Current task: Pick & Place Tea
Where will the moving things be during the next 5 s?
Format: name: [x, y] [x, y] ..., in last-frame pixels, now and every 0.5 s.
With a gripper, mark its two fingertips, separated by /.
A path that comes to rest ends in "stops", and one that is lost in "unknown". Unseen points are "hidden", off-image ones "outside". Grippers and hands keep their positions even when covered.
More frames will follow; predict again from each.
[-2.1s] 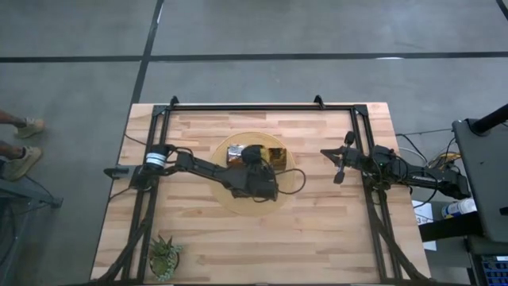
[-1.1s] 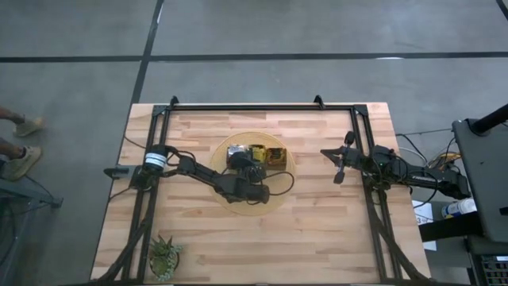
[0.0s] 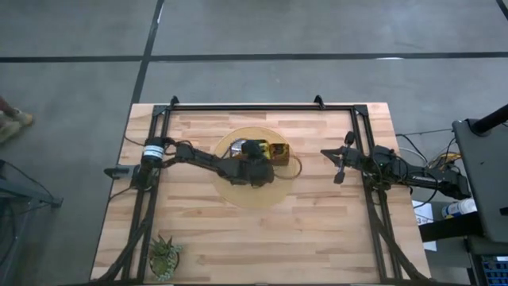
round woven placemat: [253, 168] [252, 175] [245, 185] [247, 180] stops
wooden tea box: [260, 153] [257, 162] [250, 172] [252, 165] stops
yellow tea bag: [261, 151] hidden hidden hidden [254, 167] [255, 171] [255, 173] [255, 175] [254, 178] stops
robot's left gripper: [259, 157]/[259, 157] [255, 171]/[255, 171] [246, 181]/[246, 181] [251, 169]/[251, 169] [250, 166]/[250, 171] [250, 164]/[251, 171] [250, 169]/[251, 174] [250, 169]/[250, 171] [249, 164]/[249, 166] [252, 176]/[251, 178] [244, 181]/[244, 183]

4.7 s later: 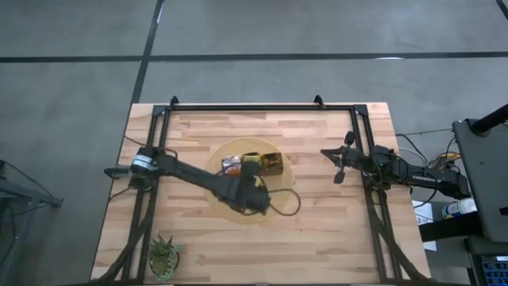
yellow tea bag: [252, 180] [252, 180] [252, 180] [252, 180] [252, 180] [253, 180] [257, 179] [262, 180] stops
robot's left gripper: [252, 179]/[251, 181] [240, 182]/[239, 183] [234, 181]/[233, 181] [242, 189]/[241, 190] [242, 185]/[240, 186] [244, 184]/[242, 185] [247, 182]/[246, 183] [248, 180]/[246, 181] [254, 181]/[252, 182] stops

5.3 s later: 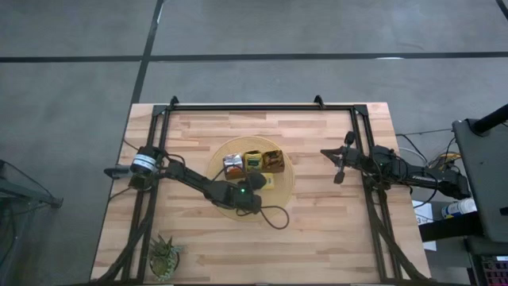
yellow tea bag: [265, 181] [268, 183] [268, 183] hidden [268, 182] [268, 181] [269, 180] [272, 176] [269, 159] [261, 156] [253, 166]
robot's left gripper: [257, 179]/[256, 180] [261, 180]/[259, 181] [264, 187]/[262, 189] [269, 180]/[268, 182] [266, 176]/[266, 184] [263, 180]/[263, 188] [265, 183]/[265, 183] [270, 179]/[270, 179] [273, 156]/[273, 156] [258, 149]/[258, 149] [252, 170]/[252, 170]
robot's right gripper: [320, 151]/[320, 151] [320, 151]/[320, 151] [320, 151]/[320, 151] [320, 151]/[320, 151] [320, 151]/[320, 151] [320, 151]/[320, 151] [320, 151]/[320, 151] [320, 151]/[320, 151] [321, 151]/[321, 151] [321, 150]/[321, 150] [334, 138]/[334, 138]

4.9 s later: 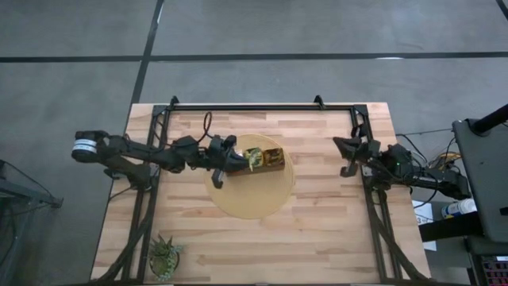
yellow tea bag: [252, 161] [257, 184] [268, 195] [270, 191] [270, 192] [269, 193] [270, 192] [284, 185] [277, 176] [261, 168] [256, 163]
robot's left gripper: [252, 163]/[252, 163] [252, 190]/[252, 190] [263, 199]/[263, 199] [266, 196]/[266, 196] [265, 196]/[265, 196] [264, 197]/[264, 197] [266, 195]/[266, 195] [256, 188]/[256, 188] [253, 154]/[253, 154] [245, 152]/[245, 152] [242, 152]/[242, 152]
robot's right gripper: [332, 139]/[332, 139] [329, 160]/[329, 158] [324, 164]/[322, 150] [304, 176]/[298, 160] [282, 190]/[274, 176] [270, 193]/[265, 185] [272, 194]/[272, 194] [283, 191]/[283, 190] [275, 175]/[275, 175] [261, 170]/[261, 170] [256, 163]/[256, 163]

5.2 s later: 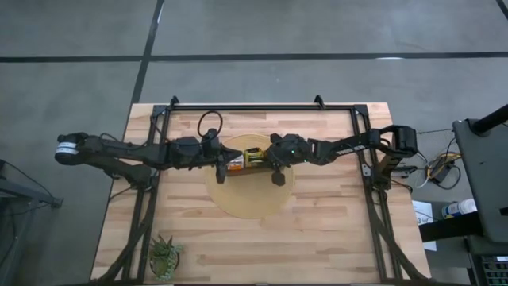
robot's right gripper: [256, 162]/[256, 162] [254, 165]/[254, 164] [254, 167]/[254, 165] [253, 168]/[253, 159] [256, 171]/[255, 163] [259, 170]/[259, 162] [258, 167]/[258, 159] [269, 157]/[268, 148] [278, 144]/[279, 133] [279, 142]/[280, 132] [277, 138]/[279, 128]

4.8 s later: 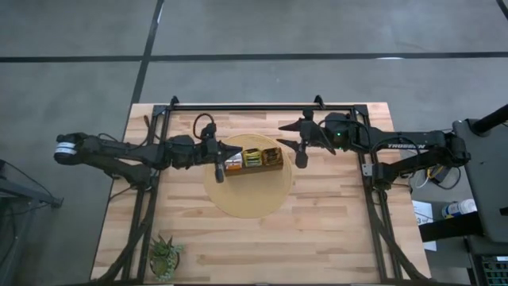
robot's left gripper: [242, 149]/[242, 149] [236, 147]/[236, 147] [223, 152]/[223, 152] [211, 149]/[211, 149] [203, 153]/[203, 153] [206, 154]/[206, 154] [206, 154]/[206, 154] [206, 154]/[206, 154] [205, 155]/[205, 155] [201, 158]/[201, 158] [182, 158]/[182, 158]
robot's right gripper: [278, 139]/[279, 129] [281, 137]/[283, 128] [293, 151]/[291, 140] [320, 149]/[317, 138] [354, 155]/[349, 143] [366, 153]/[359, 142] [409, 167]/[404, 154] [402, 167]/[397, 154] [392, 165]/[389, 152] [367, 135]/[367, 125] [364, 136]/[365, 126]

